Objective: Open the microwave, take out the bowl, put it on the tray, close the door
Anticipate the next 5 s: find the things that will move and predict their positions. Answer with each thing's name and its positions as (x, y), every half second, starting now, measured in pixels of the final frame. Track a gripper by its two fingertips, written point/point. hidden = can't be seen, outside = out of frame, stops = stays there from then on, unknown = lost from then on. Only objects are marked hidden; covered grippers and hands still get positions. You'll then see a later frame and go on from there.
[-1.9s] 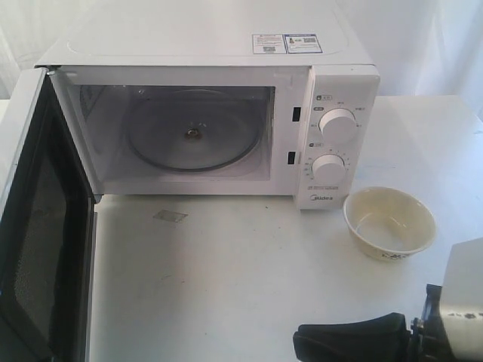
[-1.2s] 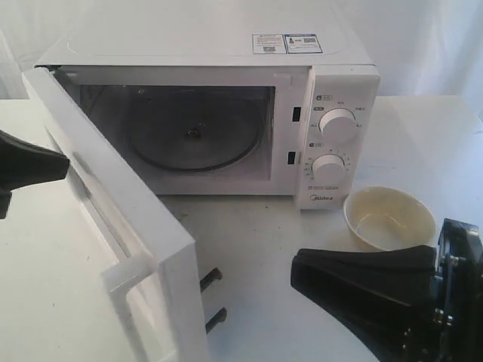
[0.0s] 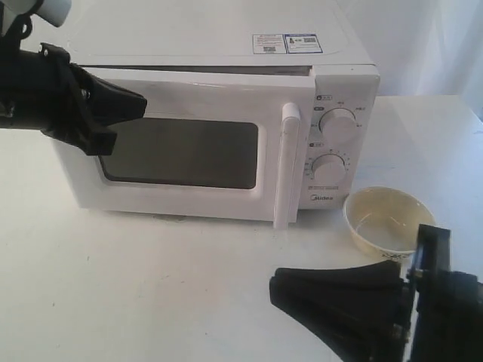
robot's left gripper: (82, 89)/(85, 91) (38, 110)/(42, 111) outside outside outside outside outside outside outside outside outside
robot's right gripper: (273, 293)/(273, 293) (178, 266)/(179, 266) (218, 165)/(218, 165) (230, 113)/(230, 113) (247, 106)/(247, 106) (247, 90)/(247, 90) (242, 89)/(242, 89) (230, 112)/(230, 112) stops

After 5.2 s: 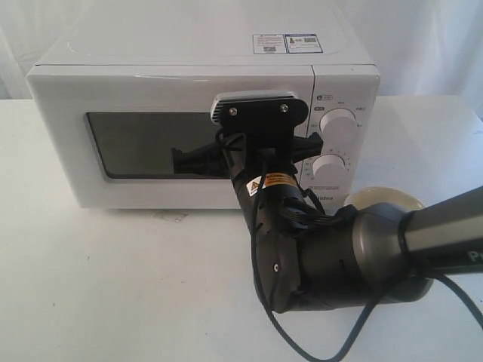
robot's right gripper: (231, 112)/(231, 112) (231, 112)/(231, 112) (231, 112)/(231, 112) (231, 112)/(231, 112) (231, 112)/(231, 112) (231, 112)/(231, 112) (231, 112)/(231, 112) (224, 66)/(224, 66) (253, 51)/(253, 51) outside outside

